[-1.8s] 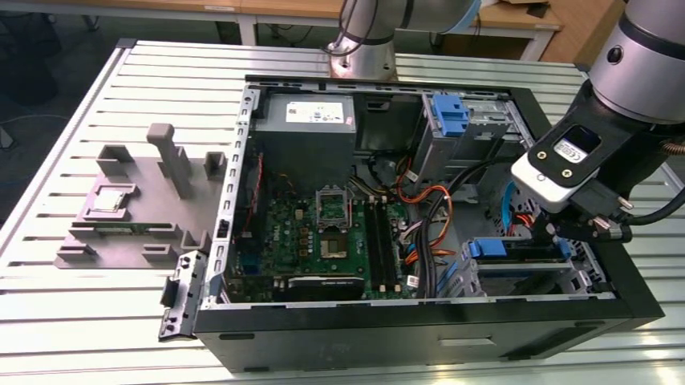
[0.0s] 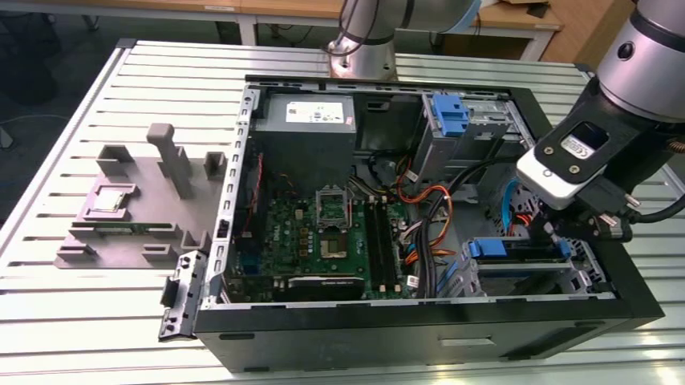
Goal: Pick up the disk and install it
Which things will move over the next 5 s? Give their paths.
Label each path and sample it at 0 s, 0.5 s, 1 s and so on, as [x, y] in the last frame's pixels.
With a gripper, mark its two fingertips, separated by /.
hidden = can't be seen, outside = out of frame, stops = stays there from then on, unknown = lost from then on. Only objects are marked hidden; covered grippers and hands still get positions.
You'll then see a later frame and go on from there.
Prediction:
gripper: [540, 234]/[540, 234] [544, 229]/[544, 229] [547, 225]/[547, 225] [549, 222]/[549, 222] [547, 222]/[547, 222] [544, 222]/[544, 222] [544, 222]/[544, 222] [544, 219]/[544, 219] [544, 216]/[544, 215] [542, 212]/[542, 212] [543, 209]/[543, 209]

